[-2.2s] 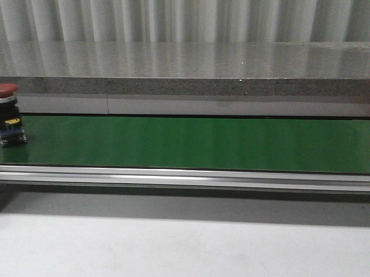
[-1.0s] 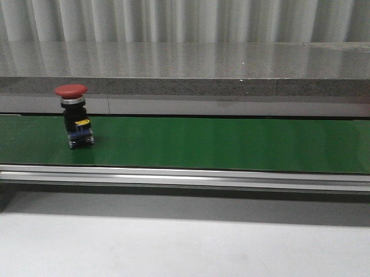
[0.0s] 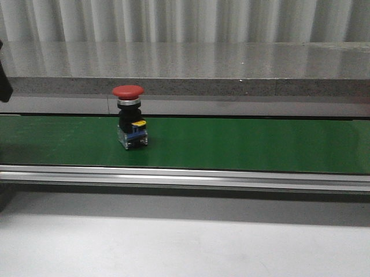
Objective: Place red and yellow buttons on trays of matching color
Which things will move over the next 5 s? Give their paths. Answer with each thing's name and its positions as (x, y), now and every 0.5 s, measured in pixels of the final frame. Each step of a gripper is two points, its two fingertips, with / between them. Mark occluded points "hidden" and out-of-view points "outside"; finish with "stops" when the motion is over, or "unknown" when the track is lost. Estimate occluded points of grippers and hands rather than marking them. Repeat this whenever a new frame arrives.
red mushroom push button: (131, 117) (159, 118) (188, 118) (216, 118) (243, 118) (262, 111) (277, 105) hidden hidden hidden hidden
yellow mushroom push button: hidden (1, 122) (28, 122) (56, 123) (84, 124) (114, 124) (143, 125) (174, 125) (204, 125) (235, 126) (266, 127)
robot's right gripper: outside outside outside outside (306, 74)/(345, 77) (268, 108)/(294, 108) (279, 88)/(297, 88) outside outside outside outside

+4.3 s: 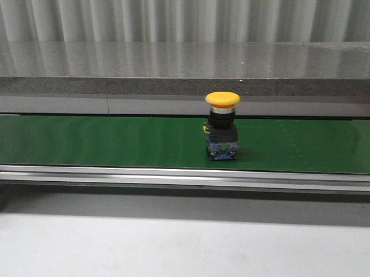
yellow mushroom push button: (222, 126) (254, 126) (285, 127) (317, 127) (349, 128) (368, 129) hidden hidden hidden hidden hidden

